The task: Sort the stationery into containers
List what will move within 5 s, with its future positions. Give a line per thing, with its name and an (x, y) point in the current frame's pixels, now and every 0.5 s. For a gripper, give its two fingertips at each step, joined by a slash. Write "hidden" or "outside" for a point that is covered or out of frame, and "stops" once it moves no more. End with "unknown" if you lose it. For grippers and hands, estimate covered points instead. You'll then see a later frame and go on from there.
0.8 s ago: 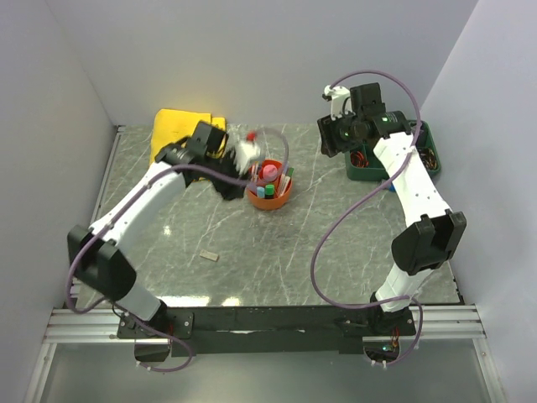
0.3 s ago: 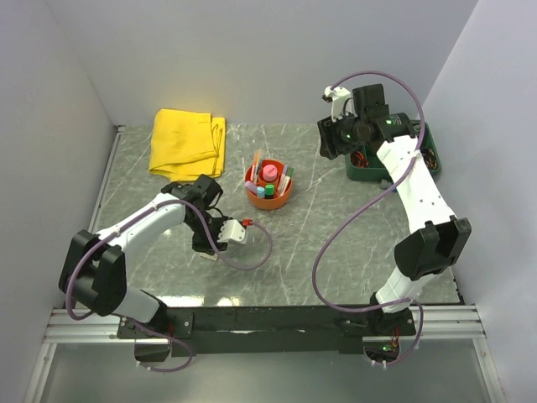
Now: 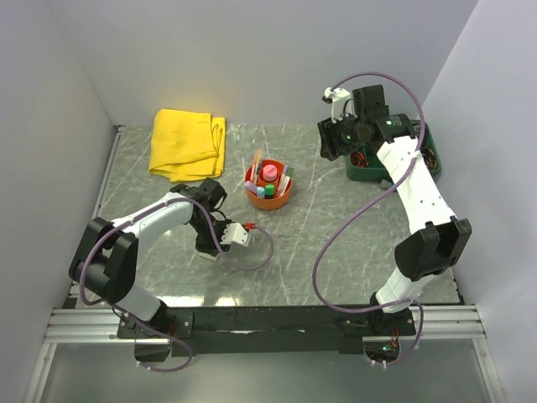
robot's left gripper: (220, 245)/(216, 256) (215, 249)/(211, 261) (215, 251)/(215, 251) (276, 156)/(276, 157) (294, 153)/(294, 153) (287, 163)/(287, 163) (279, 156)/(281, 167) (282, 142)/(286, 156) (270, 136)/(278, 153) (261, 155)/(270, 170) (260, 157)/(270, 172)
robot's right gripper: (322, 154)/(335, 147) (322, 154)/(335, 147) (323, 154)/(336, 146) (325, 153)/(339, 146) (332, 152)/(346, 146) (333, 153)/(346, 148) (331, 155)/(344, 149) (359, 157)/(374, 155) (385, 180)/(395, 181) (392, 188)/(403, 185) (390, 189)/(401, 185)

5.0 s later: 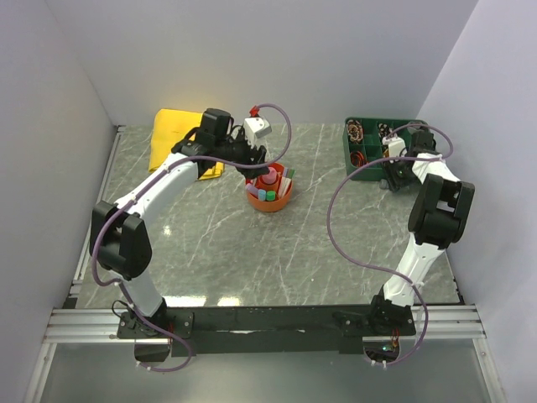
blue and grey glue stick: (389, 186) (384, 185) (380, 186) (376, 187) (346, 163) (308, 147) (277, 149) (273, 158) (272, 162) hidden hidden
robot's left gripper: (260, 157)/(270, 171) (260, 158)/(270, 172) (260, 159)/(270, 175) (260, 160)/(271, 175) (259, 164)/(269, 179) (224, 147)/(241, 157) (200, 139)/(220, 146) (200, 139)/(220, 146) (202, 142)/(221, 148) (202, 144)/(223, 151) (185, 146)/(212, 155)
robot's right gripper: (390, 189)/(401, 184) (385, 192)/(393, 187) (378, 196)/(387, 189) (373, 194)/(380, 188) (361, 186)/(365, 181) (302, 141)/(306, 136) (274, 155)/(278, 151) (272, 167)/(276, 163) (272, 168)/(277, 164) (277, 162)/(285, 155) (323, 144)/(351, 137)

